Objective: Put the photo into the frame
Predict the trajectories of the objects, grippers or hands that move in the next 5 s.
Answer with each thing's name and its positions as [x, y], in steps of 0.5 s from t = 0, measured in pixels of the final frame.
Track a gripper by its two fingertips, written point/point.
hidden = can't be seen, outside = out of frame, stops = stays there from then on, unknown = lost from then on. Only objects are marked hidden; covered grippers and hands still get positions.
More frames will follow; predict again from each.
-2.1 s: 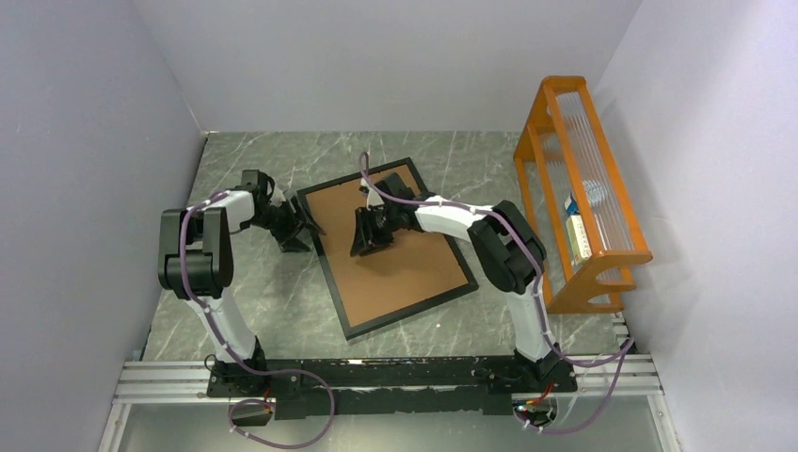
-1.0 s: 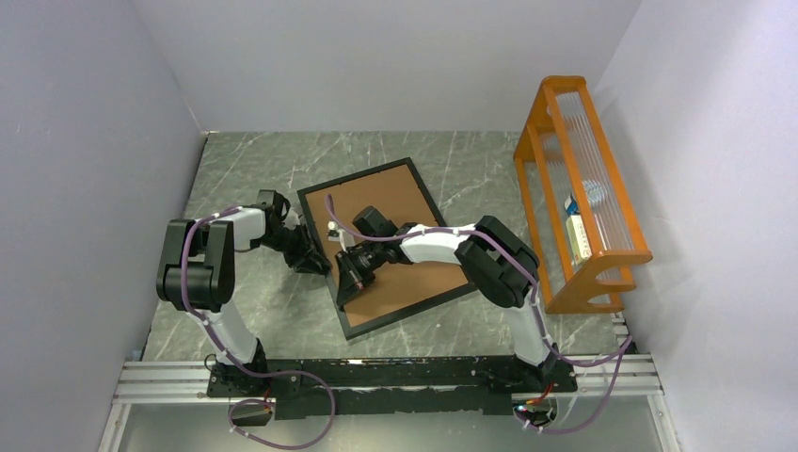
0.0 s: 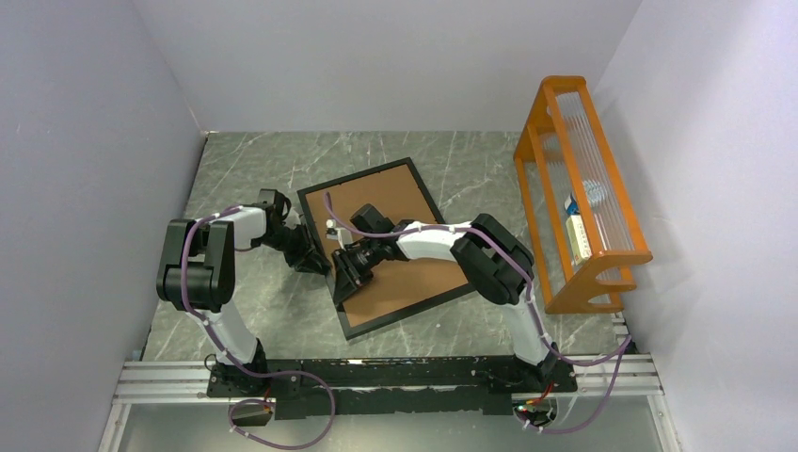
robot's left gripper: [324, 270]/[330, 265] [323, 270]/[329, 265] [323, 270]/[329, 265] [313, 259]/[330, 246] [314, 242]/[333, 227] [320, 230]/[336, 216] [336, 194]/[346, 181] [299, 193]/[315, 179] [264, 227]/[283, 211] [278, 269]/[286, 260] [280, 276]/[286, 270]
robot's right gripper: [336, 302]/[340, 301] [340, 302]/[343, 300] [345, 294]/[350, 292] [403, 216]/[428, 215] [424, 209]/[454, 209] [422, 229]/[448, 230] [407, 274]/[433, 270] [393, 241]/[417, 235] [319, 235]/[328, 231] [296, 265]/[297, 264] [296, 270]/[298, 270]

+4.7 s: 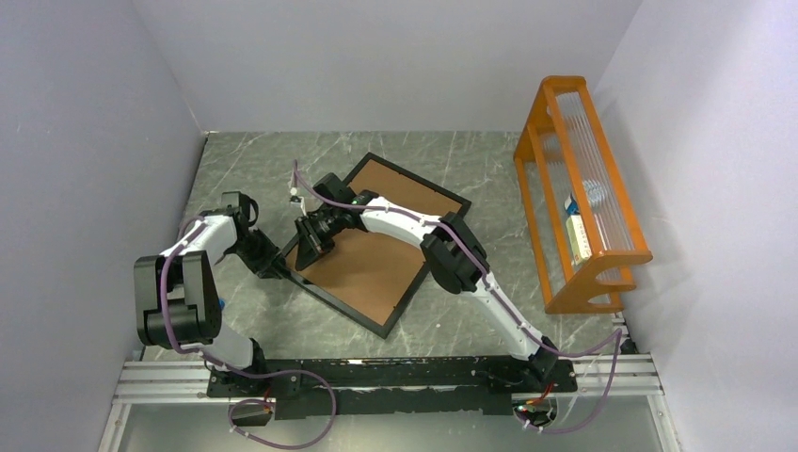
robot's left gripper: [280, 276]/[287, 270] [281, 276]/[286, 270] [281, 276]/[287, 270] [281, 276]/[287, 270] [281, 275]/[287, 270] [281, 275]/[287, 270] [279, 273]/[290, 262] [272, 265]/[292, 244] [285, 266]/[302, 245] [291, 243]/[305, 224] [288, 219]/[302, 199]
robot's right gripper: [296, 269]/[298, 269] [296, 273]/[299, 272] [295, 275]/[298, 275] [296, 276]/[298, 275] [299, 274]/[301, 274] [302, 269]/[307, 268] [336, 221]/[349, 220] [406, 150]/[434, 153] [418, 181]/[443, 186] [442, 202]/[464, 210] [435, 214]/[462, 222]

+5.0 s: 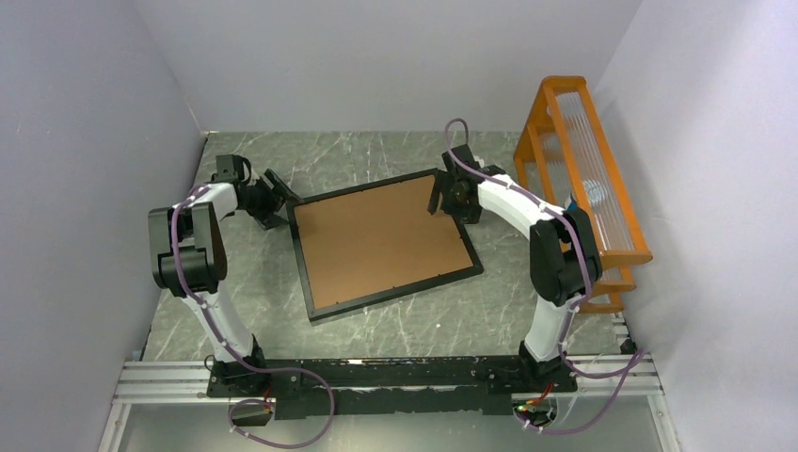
robot's left gripper: [288, 220]/[302, 201] [294, 248]/[304, 234] [300, 257]/[305, 250] stops
robot's right gripper: [433, 213]/[460, 221] [343, 231]/[350, 231] [307, 259]/[309, 260] [305, 271]/[308, 272] [308, 272]/[311, 273] [305, 264]/[305, 265] [304, 266]/[304, 266] [306, 268]/[307, 268] [310, 268]/[311, 268] [311, 269]/[314, 269] [311, 265]/[319, 265]

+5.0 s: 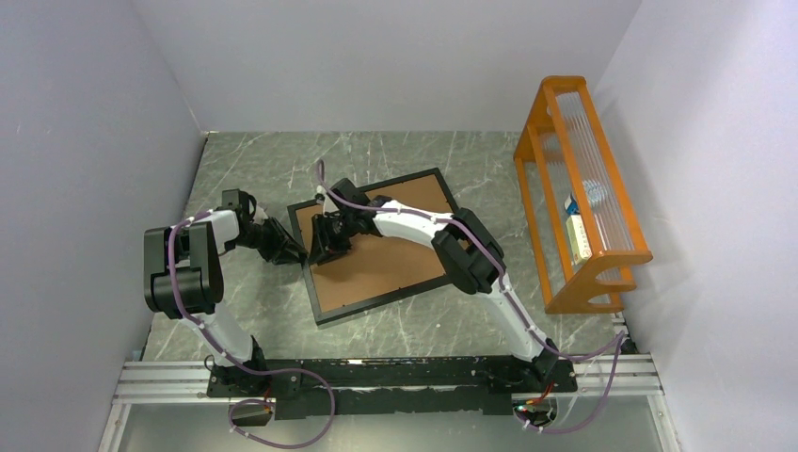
robot's left gripper: [301, 258]/[305, 252] [292, 246]/[303, 233] [287, 238]/[299, 226] [293, 257]/[302, 246] [294, 257]/[303, 248] [294, 257]/[303, 248] [294, 257]/[302, 248] [294, 257]/[302, 248] [294, 257]/[302, 248] [290, 242]/[301, 231] [281, 179]/[301, 164]
robot's right gripper: [313, 264]/[320, 264] [361, 243]/[370, 242] [350, 276]/[353, 274] [341, 305]/[343, 304] [339, 308]/[342, 307] [338, 307]/[341, 306] [338, 305]/[342, 305] [338, 302]/[342, 301] [340, 300]/[344, 298] [347, 260]/[353, 257] [402, 246]/[425, 243]

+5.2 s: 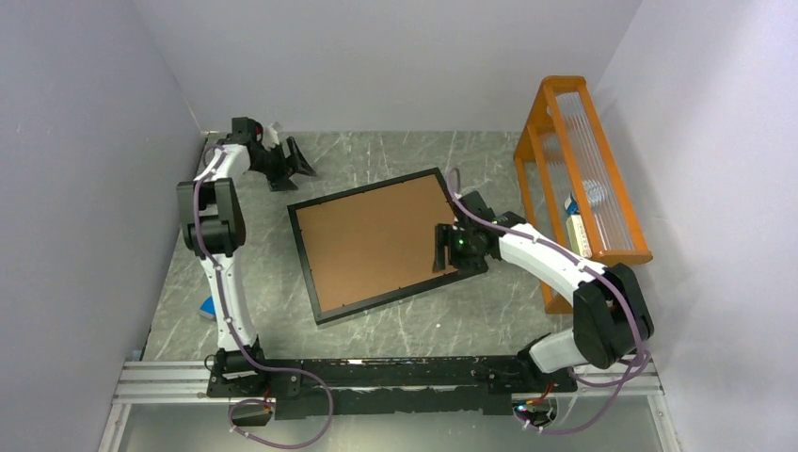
black picture frame with sunflower photo: [380, 240] [380, 238] [392, 231] [401, 225] [401, 225] [401, 225] [414, 229] [428, 235] [426, 237] [423, 237] [422, 232]
robot's left gripper: [298, 187]/[316, 174] [318, 201]/[334, 191] [315, 241]/[329, 234] [327, 270]/[346, 262] [288, 253]/[302, 243] [283, 272]/[294, 263] [292, 280]/[301, 271] [305, 282]/[317, 265] [334, 275]/[347, 253] [366, 252]/[371, 237] [372, 241]/[373, 234]
robot's right gripper: [434, 270]/[457, 271] [448, 279]/[472, 287] [457, 224]/[476, 231] [448, 208]/[469, 214] [356, 222]/[377, 221] [337, 247]/[356, 241] [349, 253]/[356, 251] [376, 274]/[381, 272] [374, 276]/[379, 274] [373, 276]/[378, 275] [371, 270]/[382, 266]

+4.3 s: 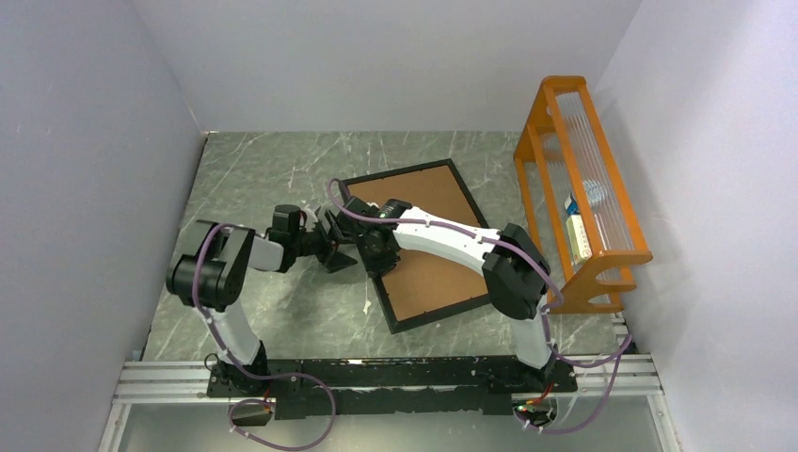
black picture frame with sunflower photo: [424, 238] [422, 234] [421, 229] [419, 224] [406, 221] [394, 216] [384, 206] [390, 195] stops
robot's left gripper: [356, 260]/[366, 240] [372, 241]/[373, 235] [371, 231]/[373, 224] [365, 210]/[369, 204] [354, 207]/[358, 199] [348, 199]/[352, 191] [316, 182]/[326, 157] [266, 159]/[282, 131] [275, 188]/[291, 161] [278, 197]/[294, 171] [279, 201]/[296, 176]
robot's right gripper: [373, 277]/[379, 275] [371, 273]/[375, 271] [375, 261]/[396, 253] [361, 252]/[389, 239] [362, 247]/[384, 234] [366, 235]/[376, 228] [368, 222]/[376, 214] [371, 193]/[382, 186] [381, 173]/[393, 168] [398, 176]/[409, 173] [439, 164]/[447, 166]

